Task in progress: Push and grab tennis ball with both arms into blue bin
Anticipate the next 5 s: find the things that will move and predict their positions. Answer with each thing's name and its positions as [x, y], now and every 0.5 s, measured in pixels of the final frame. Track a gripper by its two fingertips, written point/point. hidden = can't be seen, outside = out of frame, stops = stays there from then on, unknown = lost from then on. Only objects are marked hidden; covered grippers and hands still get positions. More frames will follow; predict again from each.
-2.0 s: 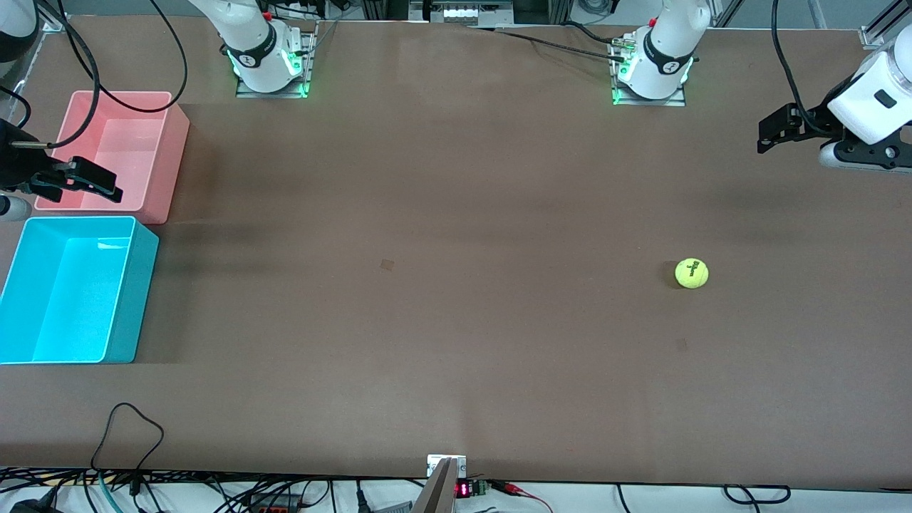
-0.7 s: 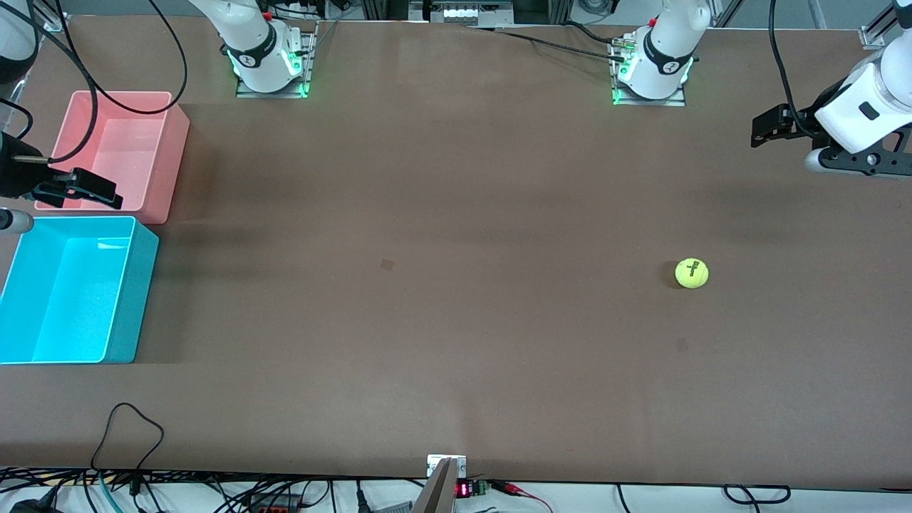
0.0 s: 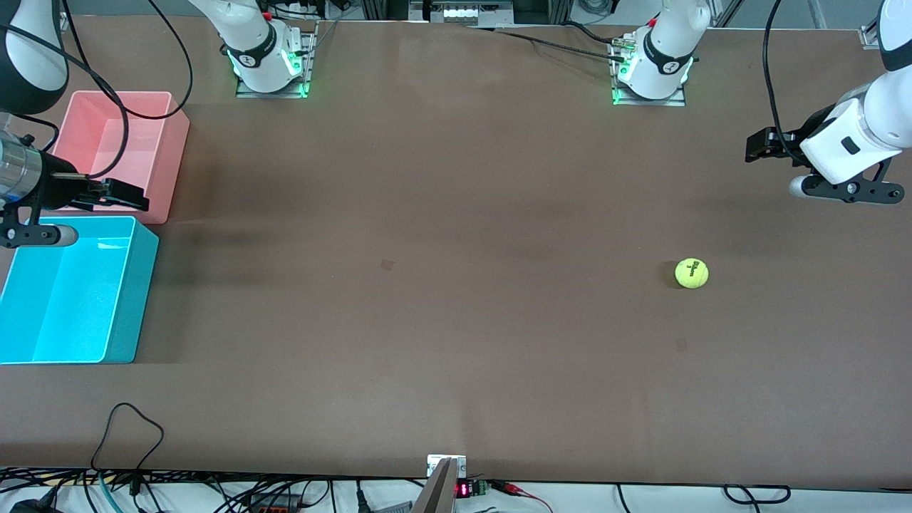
yellow tennis ball: [691, 272] [691, 272] [691, 272] [691, 272] [691, 272] [691, 272] [691, 272] [691, 272] [691, 272] [623, 272] [525, 271]
robot's left gripper: [749, 155]/[793, 160] [766, 155]/[769, 155] [792, 165]/[793, 165] [777, 222]/[777, 222] [762, 237]/[762, 238] [757, 253]/[757, 254] [752, 261]/[752, 261] [760, 267]/[760, 268] [761, 268]/[761, 269] [666, 274]/[666, 274] [682, 270]/[682, 270]
robot's right gripper: [94, 206]/[144, 205] [102, 204]/[152, 203] [105, 200]/[155, 199] [106, 199]/[156, 197] [118, 201]/[167, 199] [154, 214]/[201, 209] [150, 215]/[197, 211] [163, 222]/[208, 218] [179, 220]/[222, 215] [189, 216]/[229, 212] [188, 215]/[227, 211]

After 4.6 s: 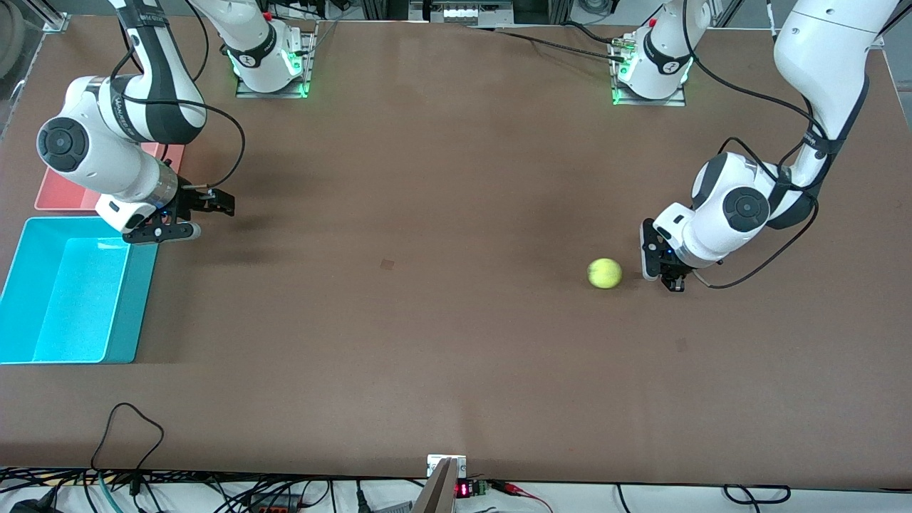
yellow tennis ball: [604, 272] [503, 270] [401, 269] [327, 265] [266, 261] [215, 256] [188, 252] [173, 251] stops
robot's left gripper: [659, 273]/[659, 273] [692, 266]/[692, 267] [735, 238]/[737, 243] [742, 206]/[766, 228] [753, 188]/[800, 207] [772, 172]/[827, 186] [803, 169]/[864, 176] [786, 178]/[847, 180] [753, 177]/[813, 183] stops
robot's right gripper: [189, 216]/[229, 212] [187, 215]/[226, 211] [185, 212]/[223, 211] [185, 211]/[222, 211] [178, 224]/[217, 219] [175, 241]/[214, 236] [172, 251]/[211, 246] [162, 256]/[201, 249] [150, 263]/[184, 240] [151, 268]/[170, 234] [161, 275]/[176, 241]

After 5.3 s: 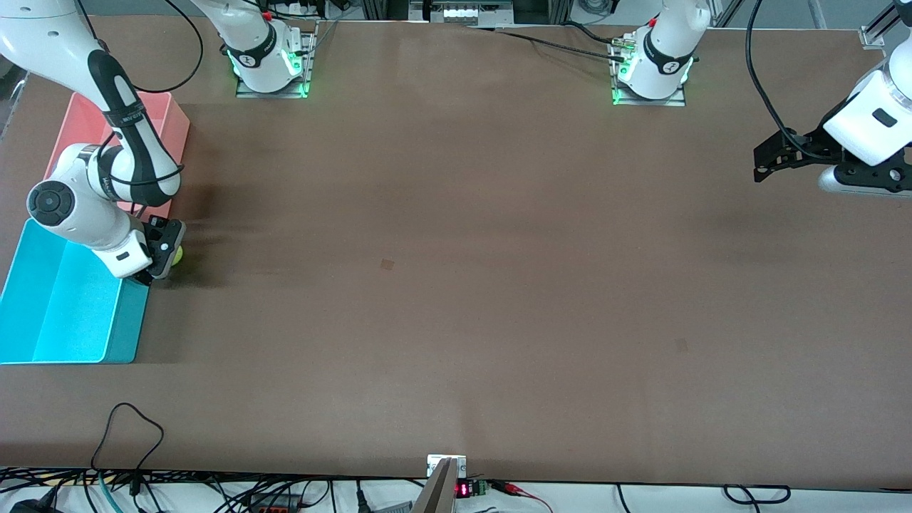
yellow tennis ball: [167, 252] [167, 254] [165, 256] [147, 255] [129, 253] [94, 239] [87, 235] [97, 237] [102, 239] stops
robot's right gripper: [161, 275]/[175, 241] [161, 274]/[176, 241] [165, 271]/[175, 248] [165, 278]/[181, 256] [132, 271]/[159, 256] [74, 238]/[103, 233] [79, 240]/[107, 237] [92, 241]/[119, 239] [87, 242]/[121, 239] [51, 249]/[94, 246] [30, 237]/[81, 230]

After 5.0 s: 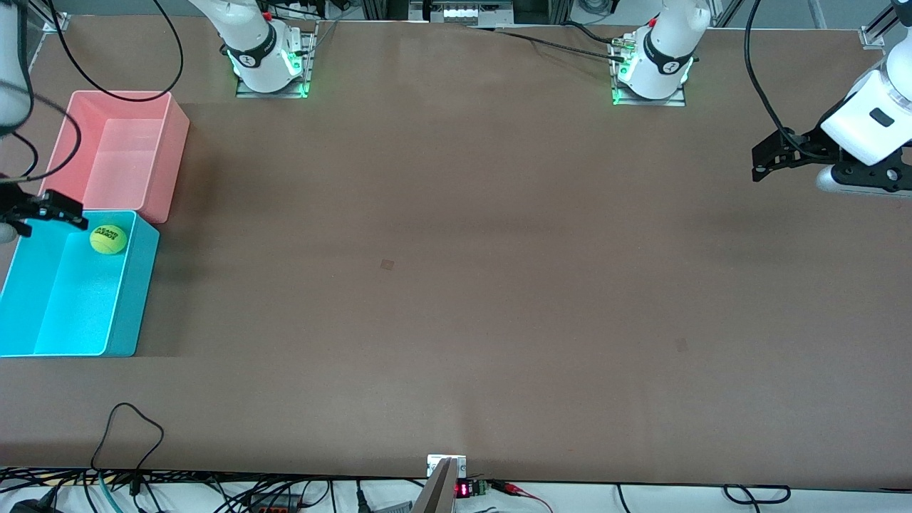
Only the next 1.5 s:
robot's right gripper: [33, 233]/[84, 226] [65, 187]/[122, 183] stops

